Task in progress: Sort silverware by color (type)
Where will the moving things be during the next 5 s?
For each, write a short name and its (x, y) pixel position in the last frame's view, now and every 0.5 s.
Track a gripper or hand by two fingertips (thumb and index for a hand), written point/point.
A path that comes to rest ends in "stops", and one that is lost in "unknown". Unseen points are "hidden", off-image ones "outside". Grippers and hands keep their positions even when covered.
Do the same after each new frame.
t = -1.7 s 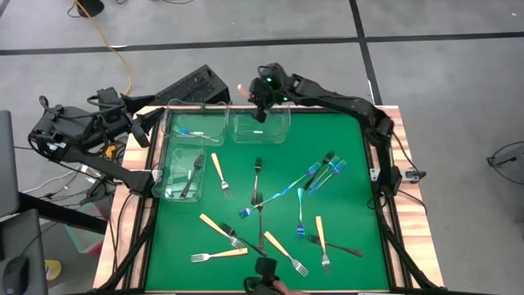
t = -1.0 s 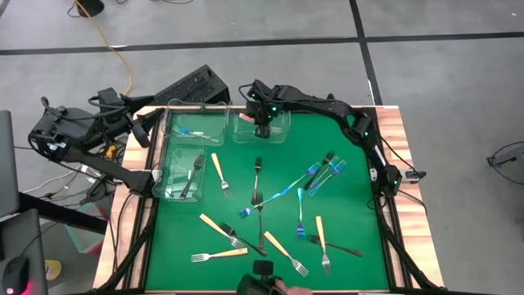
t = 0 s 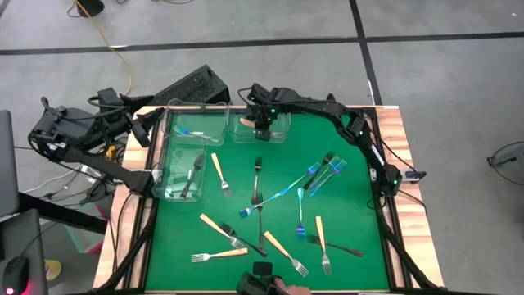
operator's hand: (274, 279)/(283, 286) (287, 279)/(296, 286) (300, 279)/(309, 287) outside outside outside outside outside outside outside outside
robot's left gripper: (155, 98)/(164, 109) (155, 99)/(165, 109) (157, 101)/(166, 112) (157, 101)/(166, 113) (161, 105)/(168, 117) (164, 110)/(170, 124) (169, 119)/(173, 133) (181, 125)/(186, 139) (190, 135)/(194, 148) stops
robot's right gripper: (255, 130)/(255, 126) (251, 122)/(252, 113) (270, 109)/(272, 100) (288, 130)/(292, 123) (317, 158)/(323, 152) (333, 199)/(342, 194) (317, 233)/(322, 225) (333, 256)/(337, 246) (341, 243)/(345, 235) (332, 248)/(336, 236) (331, 250)/(334, 237)

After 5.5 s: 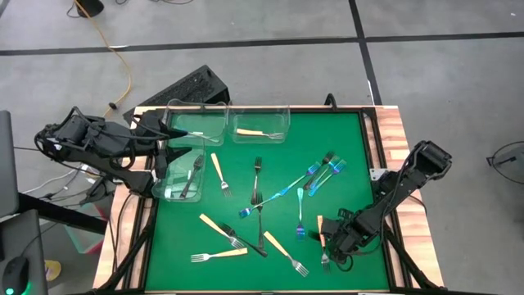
black fork: (335, 243) (336, 241) (326, 232) (311, 219) (293, 202) (269, 177) (246, 155) (219, 153) (194, 160) (189, 162) (184, 164)
wooden-handled fork: (323, 243) (324, 236) (329, 216) (334, 196) hidden (338, 194) stops
robot's left gripper: (187, 134)/(191, 147) (187, 134)/(191, 147) (187, 134)/(191, 147) (187, 134)/(191, 147) (185, 133)/(189, 147) (176, 126)/(180, 139) (167, 116)/(172, 129) (164, 113)/(169, 125) (160, 109)/(167, 121) stops
robot's right gripper: (335, 244)/(337, 236) (338, 238)/(338, 238) (327, 231)/(327, 230) (310, 214)/(310, 214) (295, 200)/(296, 199) (269, 176)/(269, 175) (244, 146)/(244, 145) (216, 154)/(216, 154) (183, 166)/(183, 165) stops

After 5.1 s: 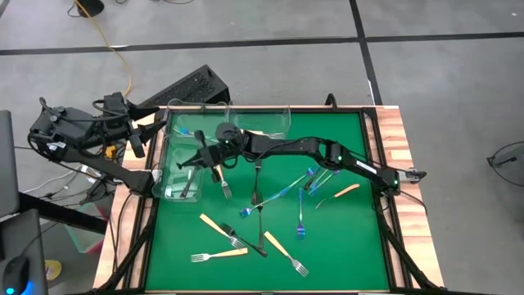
black fork: (183, 164) (187, 172) (190, 171) (188, 170) (184, 177) stops
robot's left gripper: (160, 110)/(167, 122) (160, 110)/(167, 122) (160, 113)/(167, 124) (160, 113)/(167, 125) (160, 113)/(167, 125) (160, 113)/(167, 125) (164, 116)/(171, 128) (178, 126)/(183, 138) (189, 139)/(196, 148) (194, 139)/(198, 149) (193, 139)/(198, 148)
robot's right gripper: (184, 166)/(184, 166) (188, 174)/(188, 174) (188, 173)/(188, 173) (191, 167)/(189, 164) (187, 167)/(185, 160) (183, 148)/(181, 137) (209, 96)/(210, 84) (274, 86)/(276, 76) (313, 124)/(313, 116) (334, 145)/(336, 138) (317, 162)/(319, 155)

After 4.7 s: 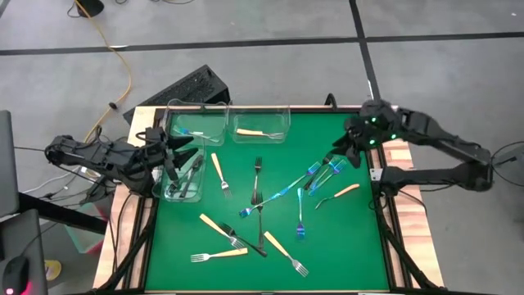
iridescent blue fork: (301, 178) (301, 178) (301, 178) (301, 178) (300, 177) (282, 159) (264, 142) (242, 125) (204, 110) (200, 108) (202, 116)
robot's left gripper: (194, 139)/(198, 148) (193, 141)/(198, 150) (188, 144)/(193, 153) (181, 136)/(187, 144) (179, 134)/(186, 142) stops
robot's right gripper: (329, 153)/(331, 147) (314, 163)/(316, 156) (300, 177)/(299, 169) (298, 186)/(294, 176) (300, 185)/(297, 178) (296, 182)/(295, 182) (278, 167)/(278, 167) (241, 120)/(241, 120) (212, 110)/(212, 110) (197, 107)/(197, 107) (203, 117)/(203, 116)

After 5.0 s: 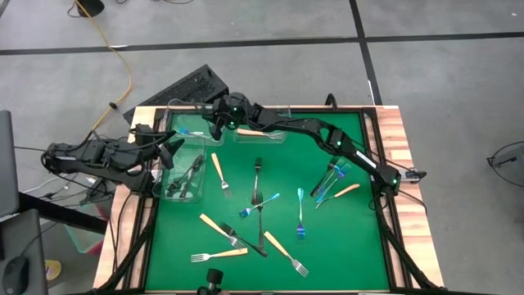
iridescent blue fork: (202, 116) (205, 117) (206, 118) (206, 120) (206, 120) (200, 126) stops
robot's left gripper: (176, 132)/(184, 139) (174, 131)/(183, 138) (174, 131)/(182, 138) (174, 131)/(182, 138) (174, 131)/(182, 138) (174, 131)/(182, 138) (172, 129)/(181, 136) (172, 129)/(181, 136) (173, 131)/(182, 138) (178, 140)/(185, 148) (189, 152)/(195, 161)
robot's right gripper: (203, 117)/(203, 116) (206, 117)/(206, 117) (207, 118)/(207, 118) (207, 121)/(208, 121) (207, 122)/(208, 120) (206, 124)/(209, 119) (204, 107)/(208, 100) (223, 111)/(223, 100) (264, 151)/(262, 141) (289, 182)/(287, 173) (323, 202)/(321, 192)

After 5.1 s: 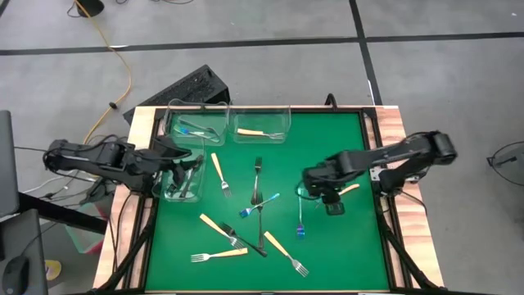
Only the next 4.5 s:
wooden-handled fork: (338, 194) (338, 194) hidden hidden (329, 191) (303, 161) (280, 127) (262, 117) (264, 124) (266, 124)
robot's right gripper: (326, 201)/(324, 192) (335, 203)/(334, 195) (327, 204)/(327, 196) (328, 198)/(328, 198) (316, 195)/(316, 194) (287, 157)/(288, 157) (264, 122)/(264, 122) (251, 115)/(251, 114) (253, 125)/(253, 125) (256, 123)/(256, 123)

